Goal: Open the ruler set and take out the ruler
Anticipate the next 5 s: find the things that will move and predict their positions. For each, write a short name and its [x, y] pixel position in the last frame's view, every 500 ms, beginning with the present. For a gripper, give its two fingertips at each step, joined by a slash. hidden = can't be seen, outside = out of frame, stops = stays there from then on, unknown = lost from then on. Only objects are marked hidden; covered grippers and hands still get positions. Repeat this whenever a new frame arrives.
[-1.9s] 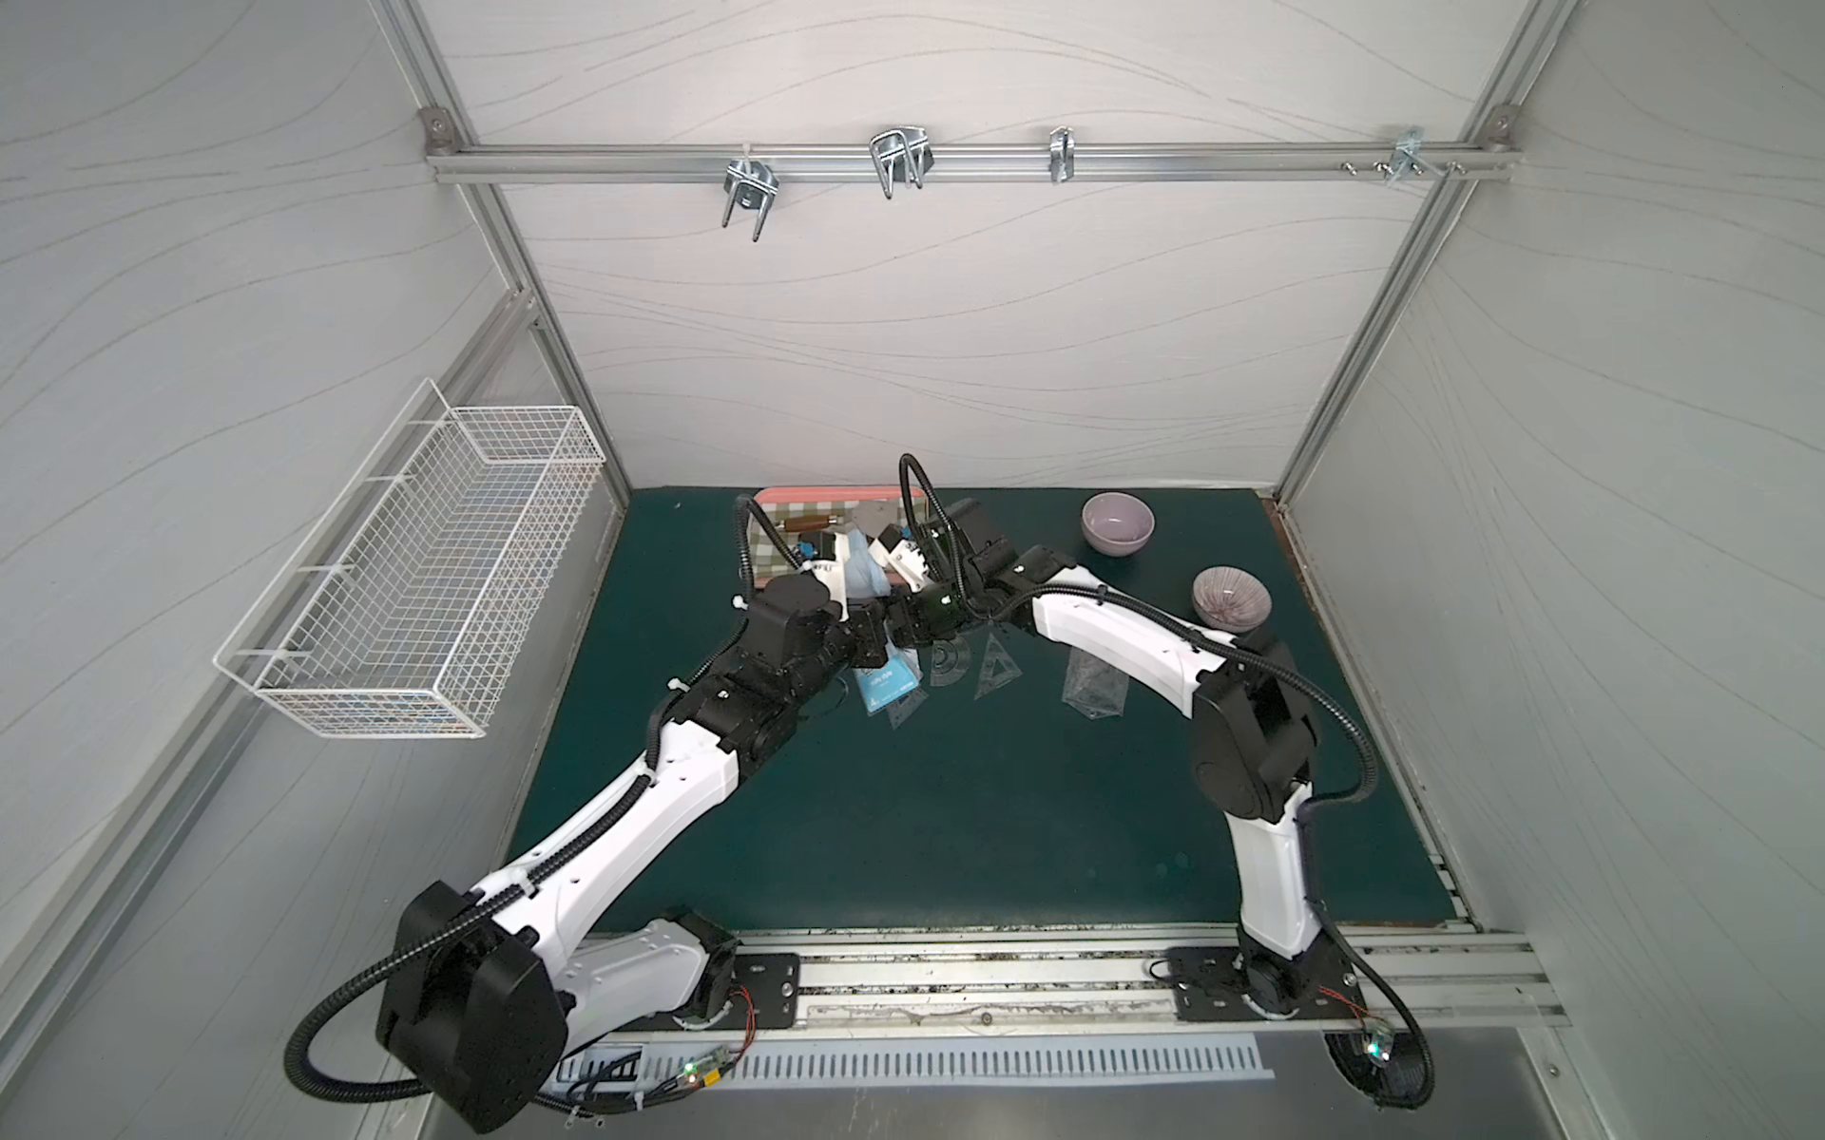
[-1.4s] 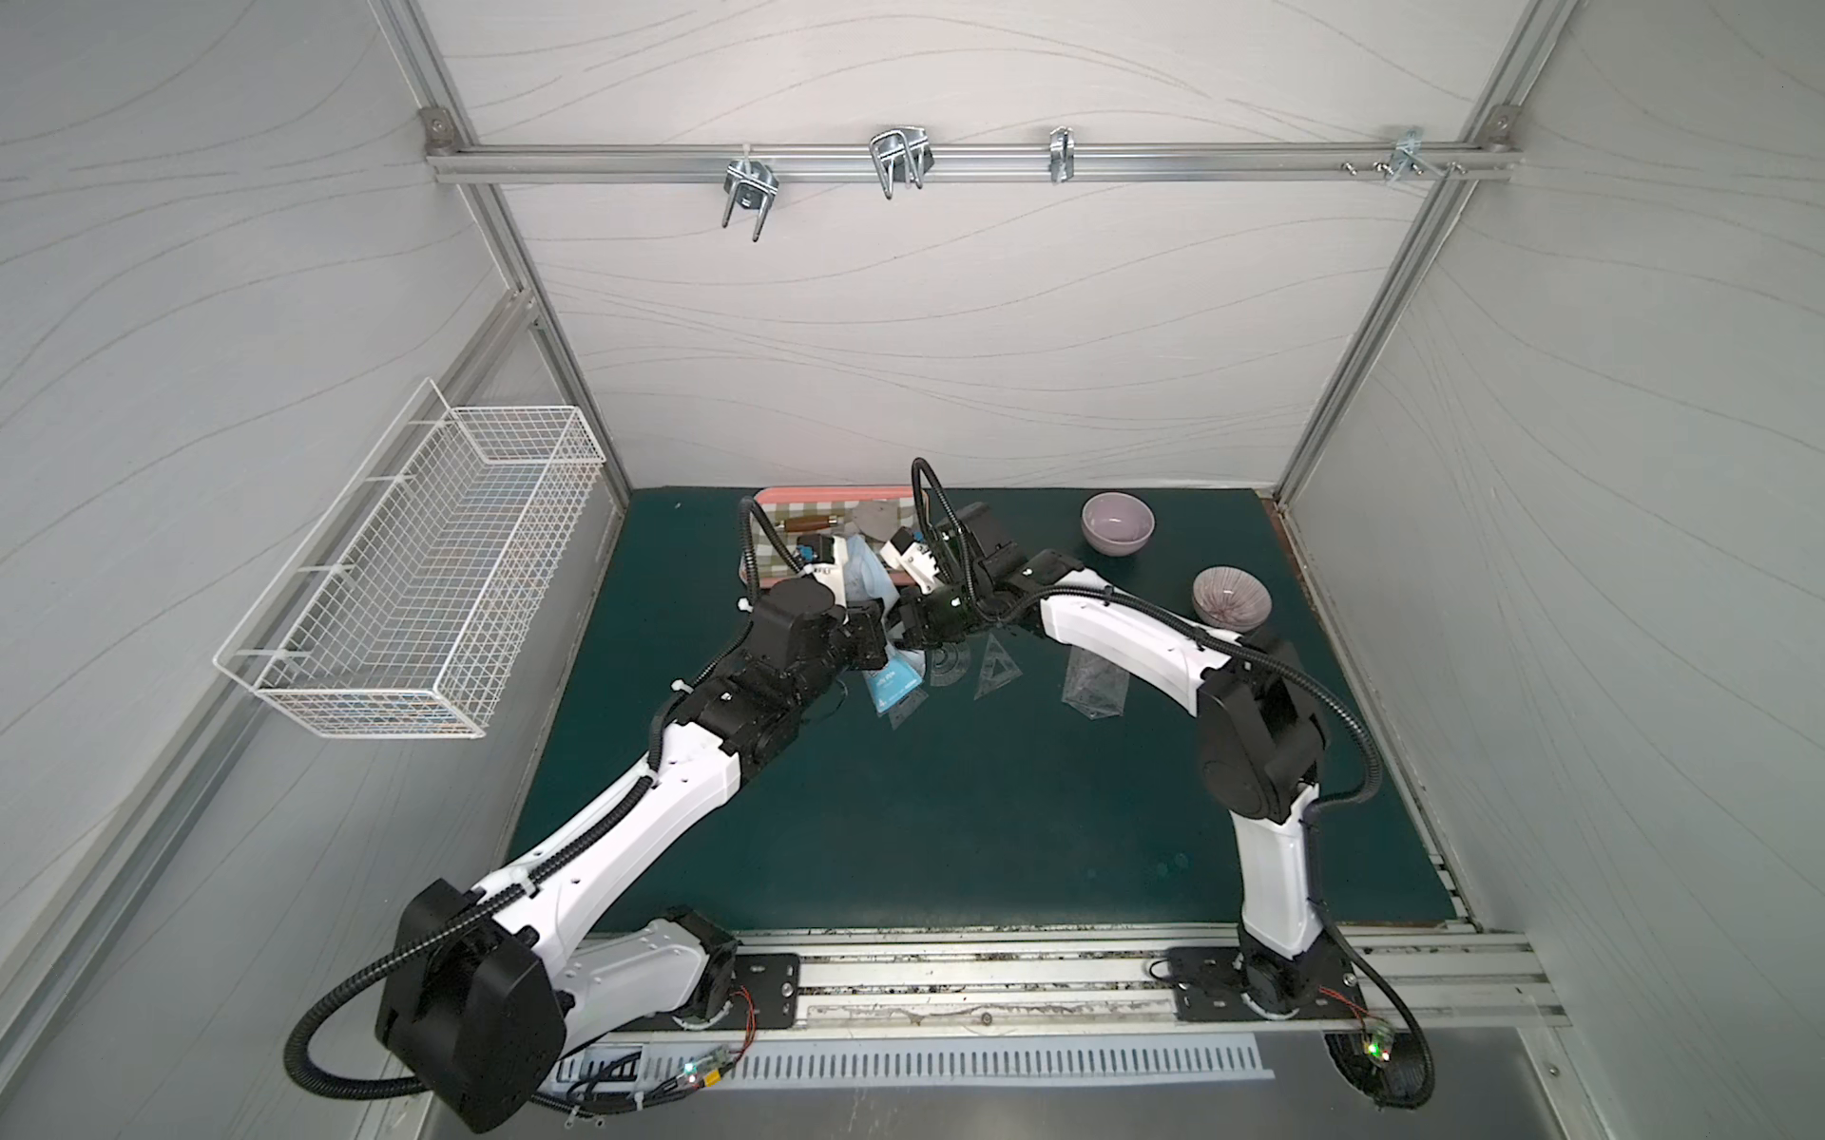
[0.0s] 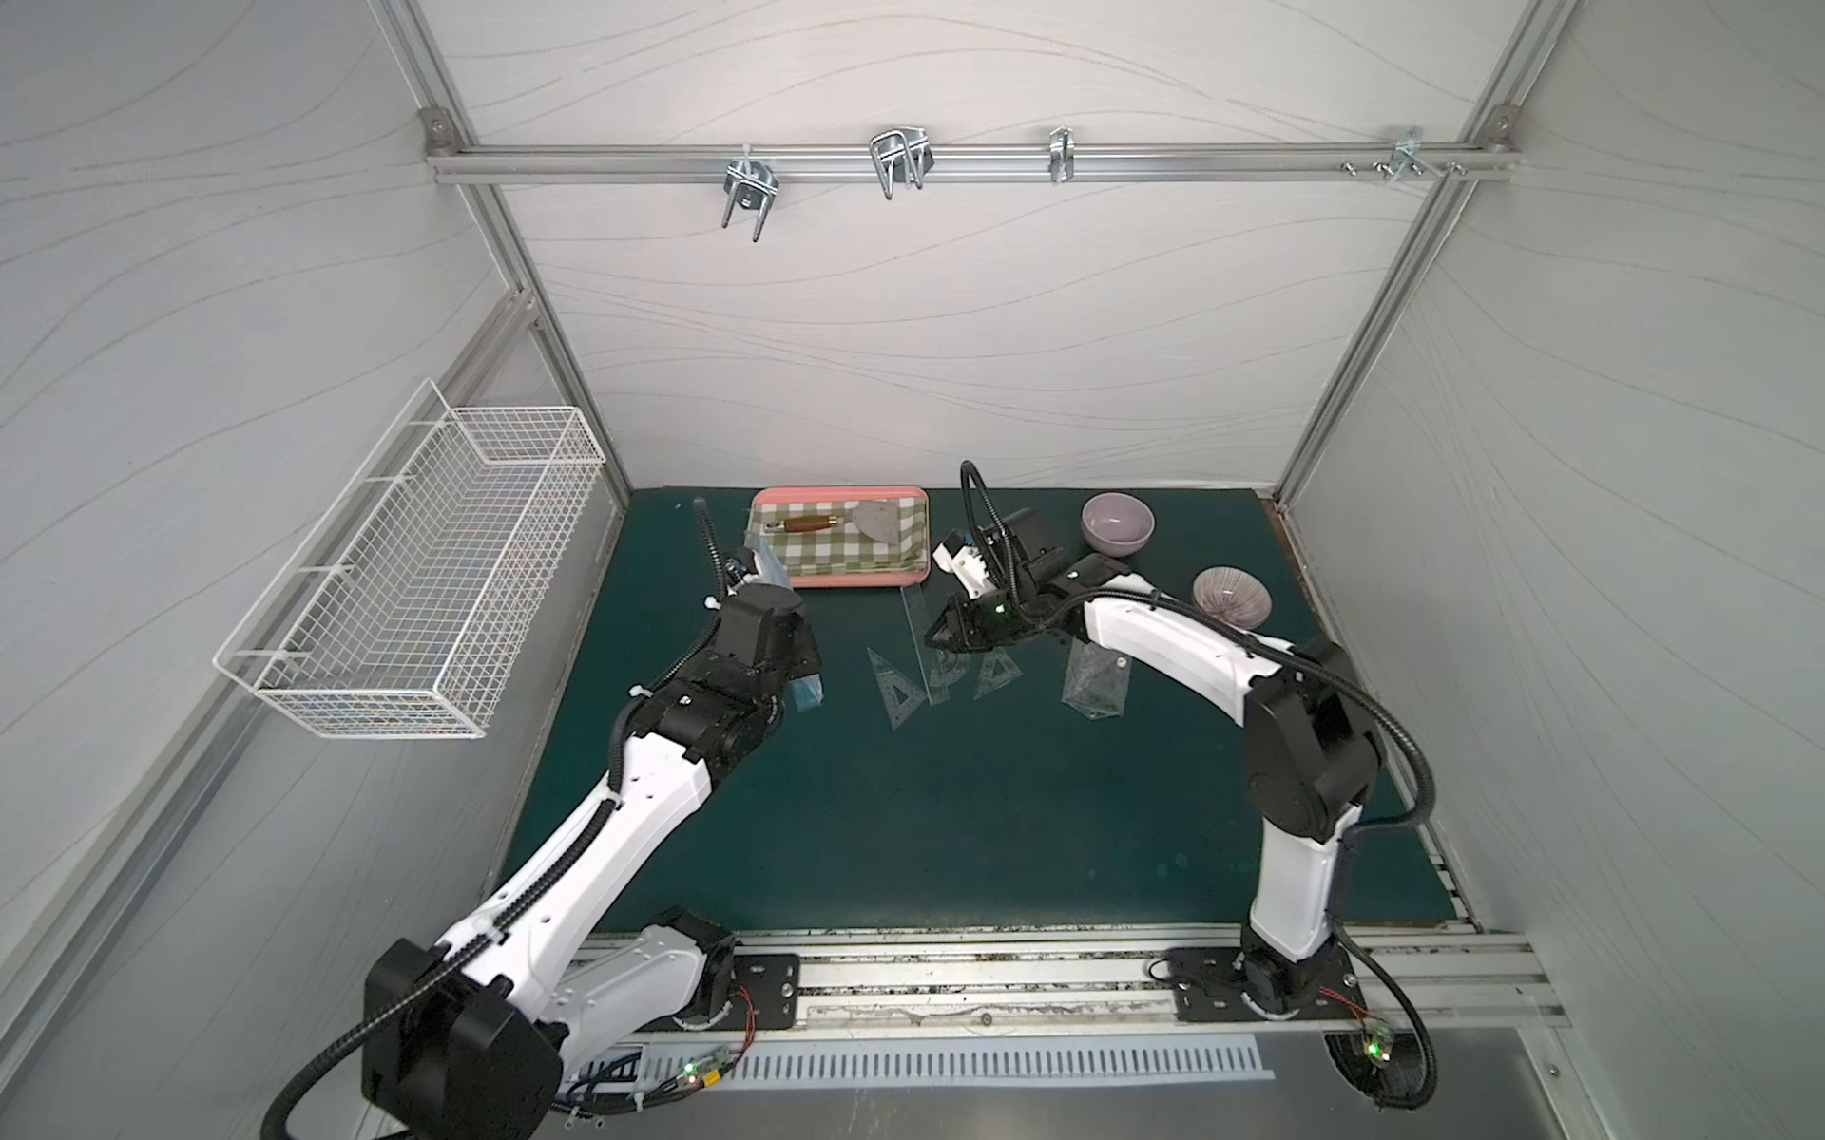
blue ruler set package: [784, 621] [756, 697] [740, 733] stops
clear straight ruler: [924, 644] [865, 687] [847, 701] stops
left gripper: [784, 627]/[798, 633] [760, 682]/[777, 685] [765, 700]/[792, 697] [781, 706]/[812, 700] [801, 688]/[829, 678] [822, 665]/[846, 650] [897, 655]/[913, 635] [1008, 653]/[1012, 629] [1066, 666]/[1068, 642] [1068, 677]/[1071, 656] [1064, 678]/[1067, 658]
right gripper: [927, 636]/[930, 644] [870, 678]/[873, 687] [853, 693]/[856, 701] [845, 693]/[850, 704] [882, 665]/[889, 678] [930, 630]/[938, 646] [998, 640]/[1009, 660] [1080, 682]/[1095, 706] [1105, 690]/[1122, 717] [1099, 682]/[1116, 709] [1104, 690]/[1113, 705]

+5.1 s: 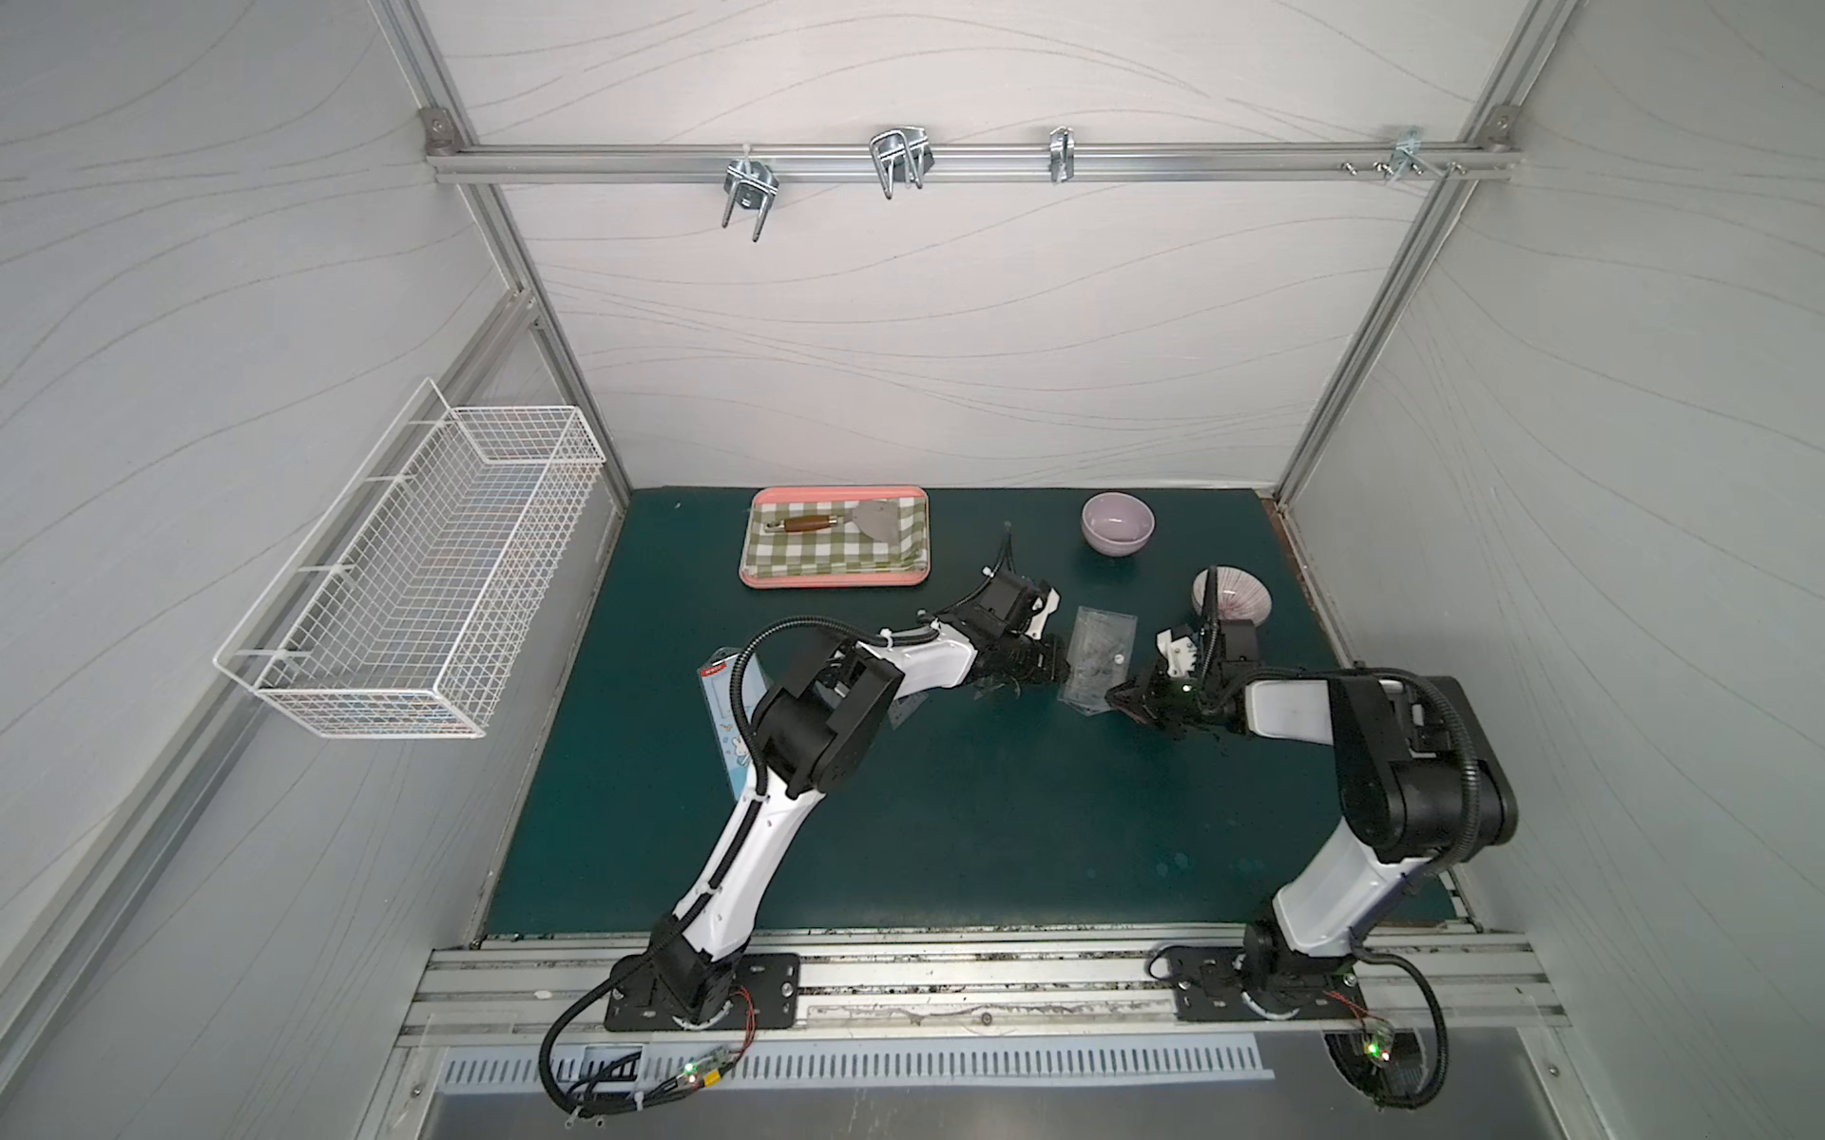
clear plastic ruler pouch: [1098, 661] [1112, 644] [1098, 587] [1049, 585] [1020, 602] [1003, 632] [987, 661] [994, 627] [992, 594] [980, 578] [969, 571]
clear protractor: [1095, 673] [1109, 653] [1092, 596] [1045, 594] [1017, 611] [1002, 640] [987, 670] [992, 638] [989, 603] [978, 587] [966, 580]
left gripper: [1064, 678]/[1067, 658] [1061, 678]/[1064, 655] [958, 567]/[961, 541] [952, 575]/[963, 546] [952, 569]/[962, 537] [957, 552]/[959, 519] [961, 536]/[955, 502] [952, 559]/[959, 528] [947, 567]/[952, 535] [954, 576]/[949, 530] [958, 569]/[961, 516]
right gripper: [1106, 693]/[1112, 704] [1118, 667]/[1123, 675] [1095, 593]/[1101, 601] [1046, 595]/[1050, 603] [1018, 612]/[1021, 621] [1004, 639]/[1007, 648] [990, 667]/[992, 675] [988, 649]/[991, 658] [981, 616]/[984, 624] [971, 586]/[974, 595] [960, 577]/[963, 585]

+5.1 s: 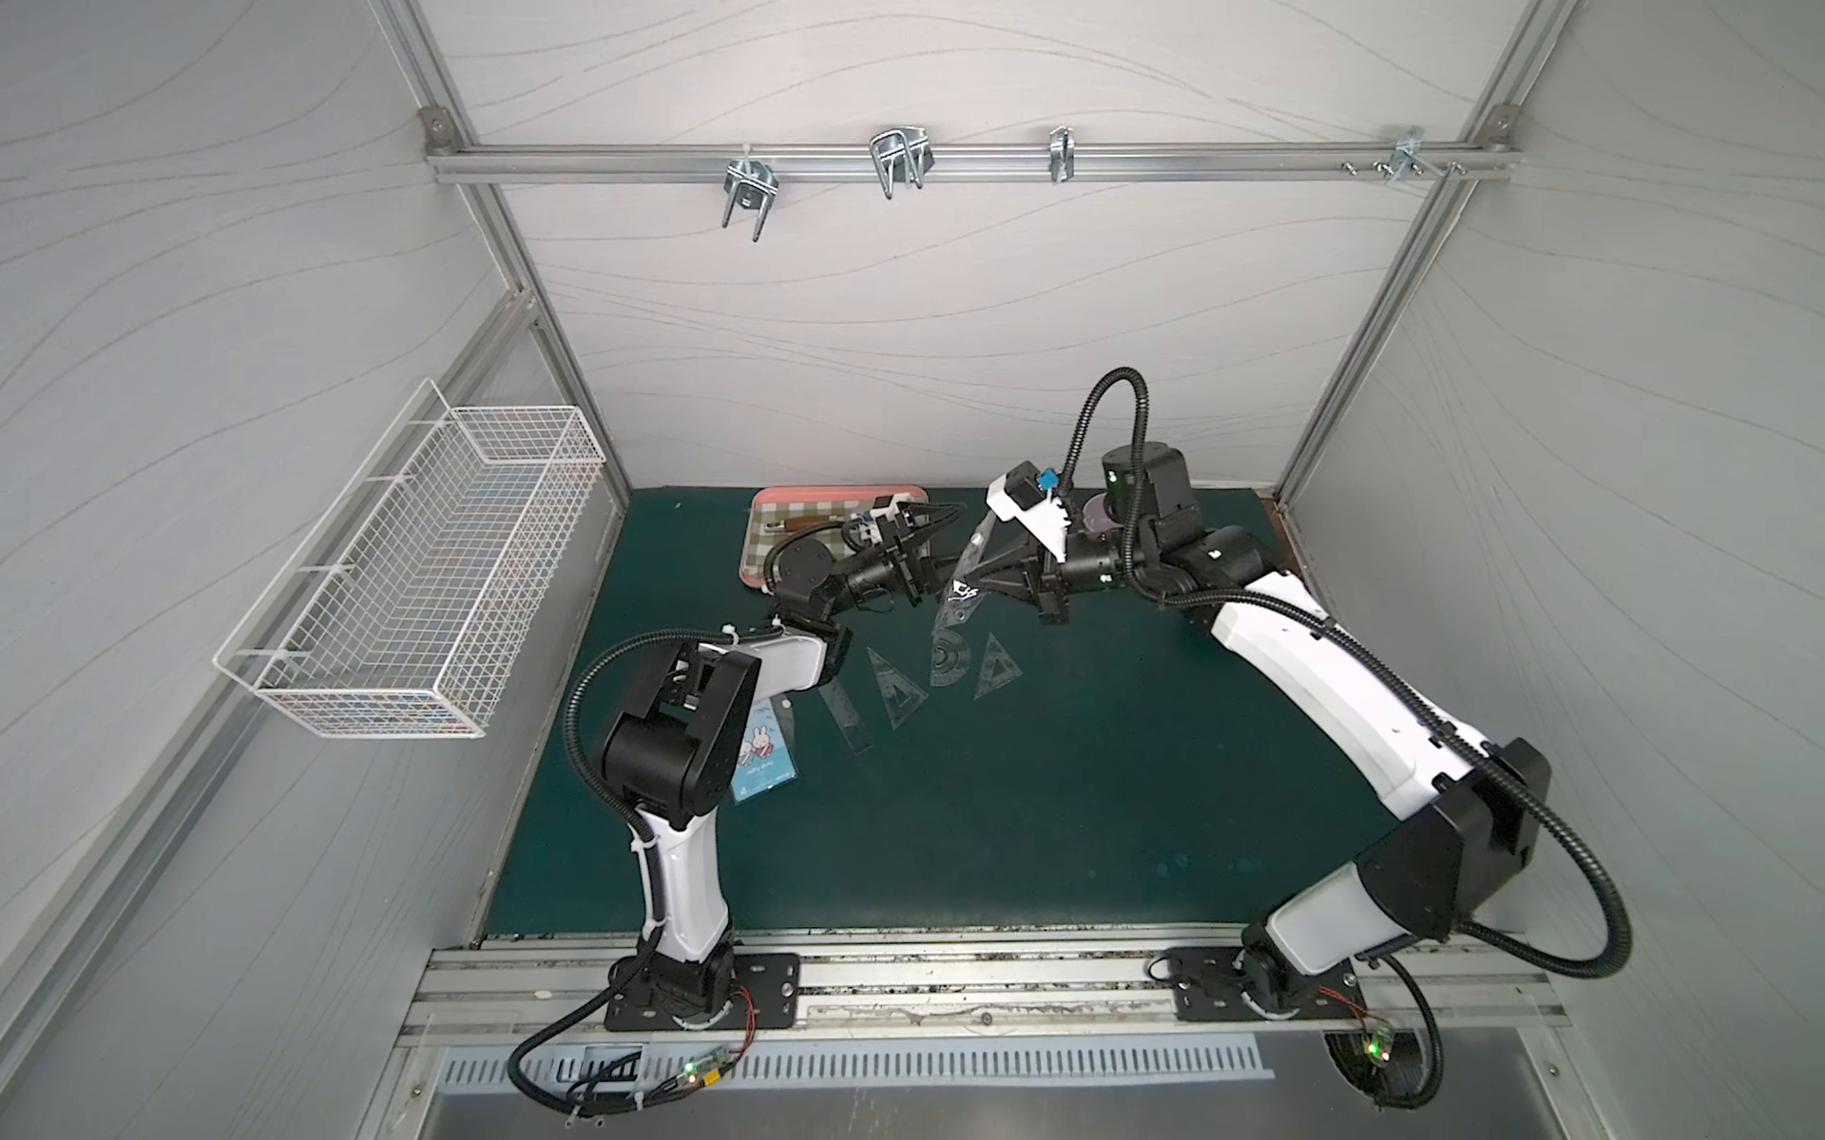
clear plastic ruler pouch: [967, 570] [961, 553] [969, 559] [967, 556] [943, 575] [931, 588] stops
clear protractor: [964, 579] [961, 564] [969, 567] [967, 567] [943, 584] [931, 596] stops
left gripper: [958, 567]/[964, 513] [958, 556]/[964, 504] [955, 524]/[964, 513] [952, 519]/[958, 507] [929, 535]/[934, 524] [917, 555]/[923, 541] stops

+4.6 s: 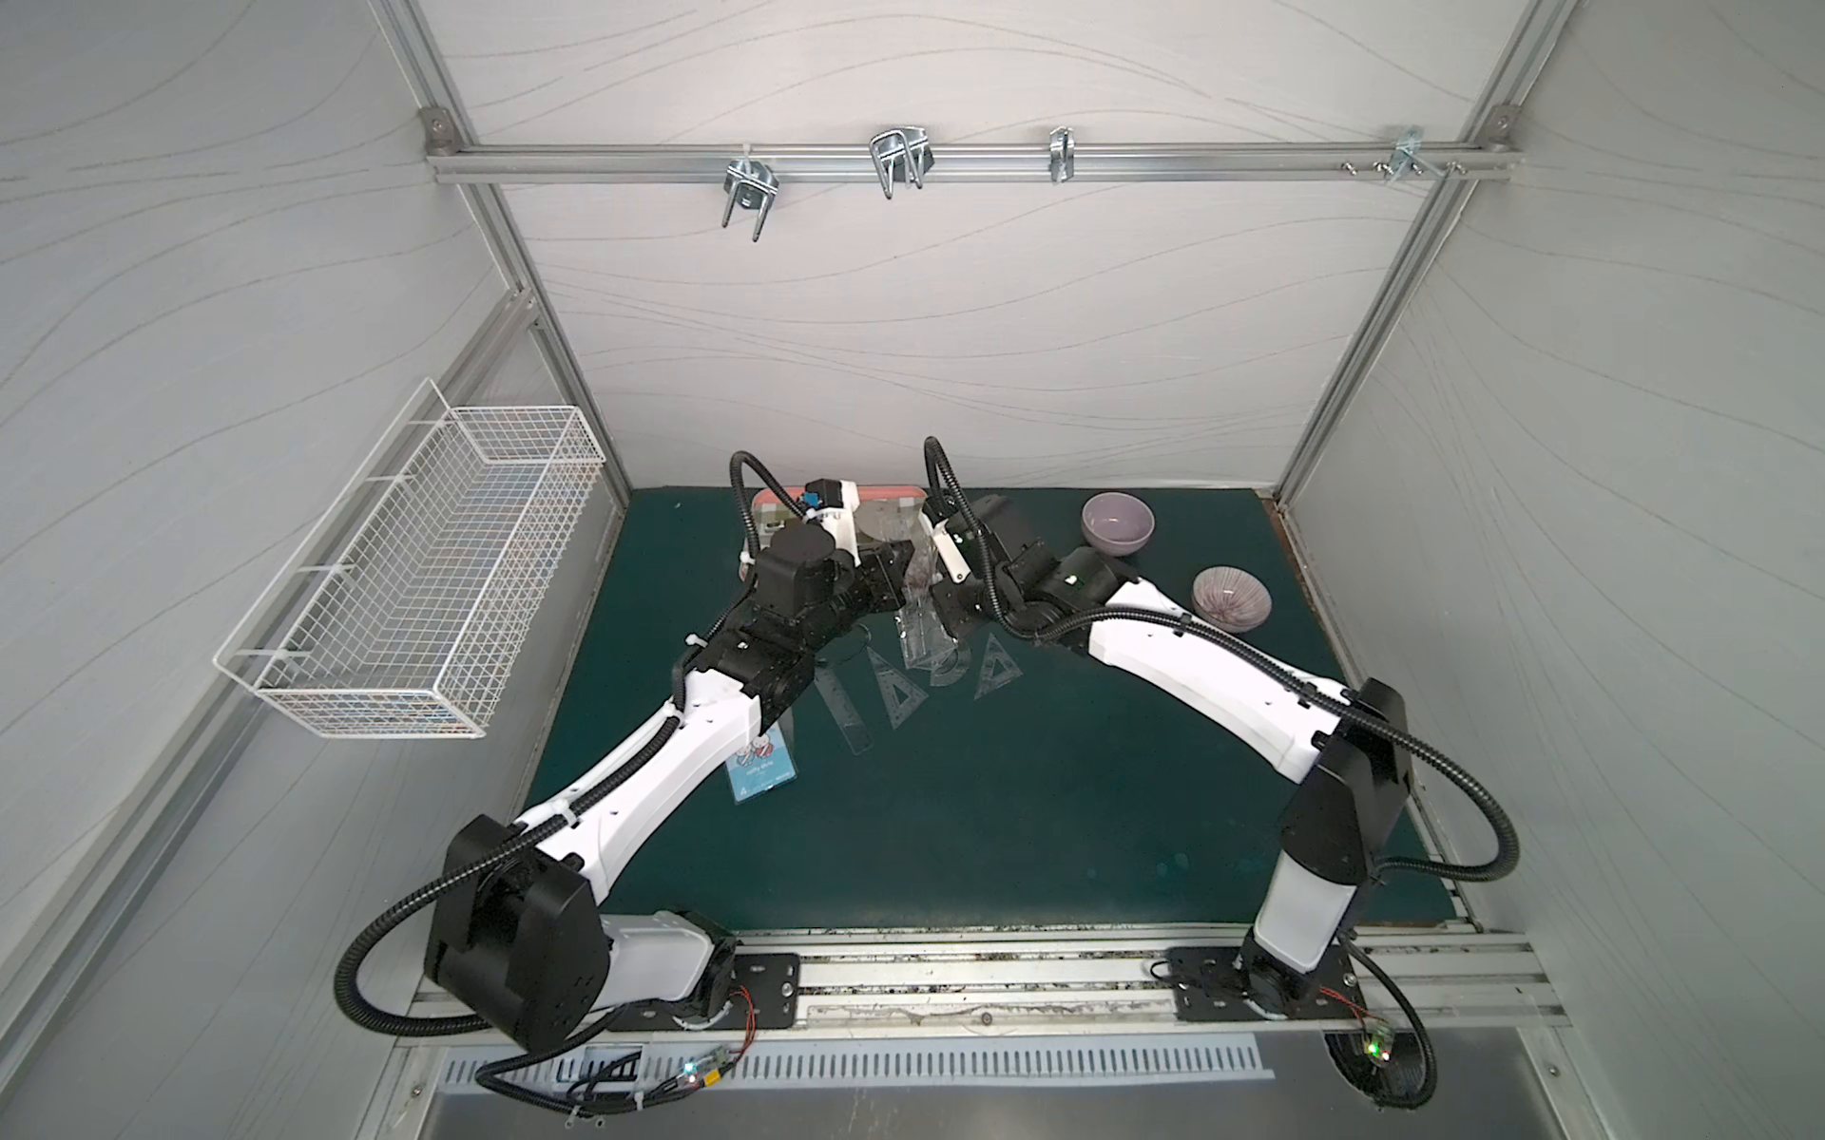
clear plastic ruler pouch: [924, 593] [938, 591] [962, 580] [983, 592] [1005, 621] stops
clear protractor: [924, 601] [938, 599] [962, 588] [983, 597] [1004, 623] stops
left gripper: [910, 559]/[915, 544] [916, 559]/[919, 544] [921, 566]/[925, 548] [923, 588]/[931, 554] [934, 606]/[940, 575] [955, 631]/[961, 602] [977, 641]/[985, 616] stops
right gripper: [930, 584]/[938, 601] [956, 580]/[963, 593] [982, 571]/[988, 579] [1002, 579]/[1007, 587] [1016, 603]/[1022, 612] [1022, 610]/[1025, 621] [1019, 620]/[1021, 631] stops

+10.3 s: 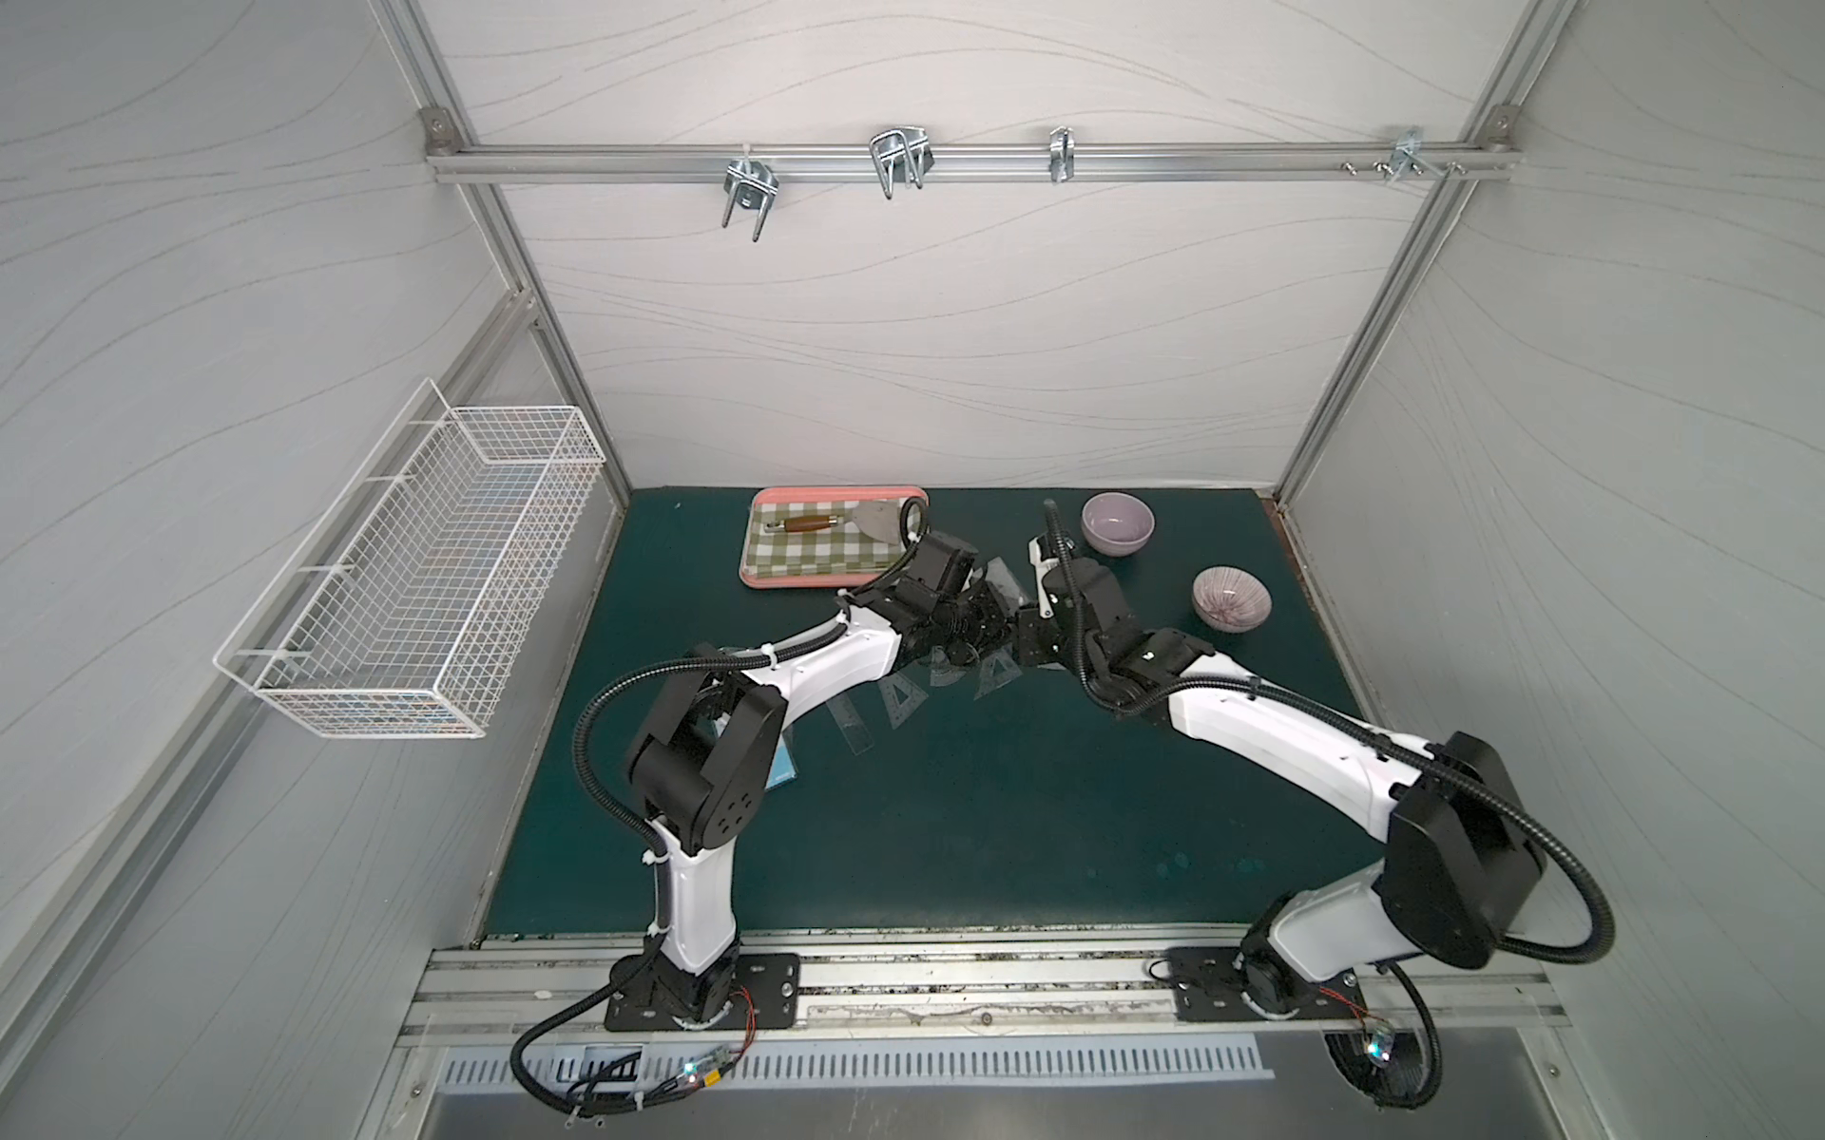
clear plastic ruler pouch: [1015, 613] [1017, 621] [1018, 624] [1021, 624] [1030, 624] [1046, 616] [1085, 605] [1123, 593] [1132, 608] [1119, 619] [1081, 637]
clear protractor: [1009, 618] [1011, 625] [1012, 627] [1014, 628] [1018, 630] [1021, 636] [1019, 670] [1046, 735] [1076, 755] stops
left gripper: [1007, 644]/[1015, 624] [1011, 642]/[1017, 628] [1011, 643]/[1017, 631] [1009, 647]/[1014, 636] [1007, 652]/[1012, 644] [1007, 656]/[1012, 648] [1007, 690]/[1012, 681] [1032, 744]/[1038, 735] [1060, 757]/[1066, 748] [1060, 757]/[1076, 730] [1042, 683]/[1055, 660]
right gripper: [1015, 627]/[1018, 638] [1027, 625]/[1030, 636] [1034, 624]/[1037, 636] [1039, 623]/[1041, 635] [1047, 621]/[1050, 632] [1064, 614]/[1067, 626] [1094, 608]/[1097, 619] [1129, 604]/[1132, 616] [1136, 615]/[1138, 626] [1127, 622]/[1130, 633] [1090, 638]/[1093, 649]

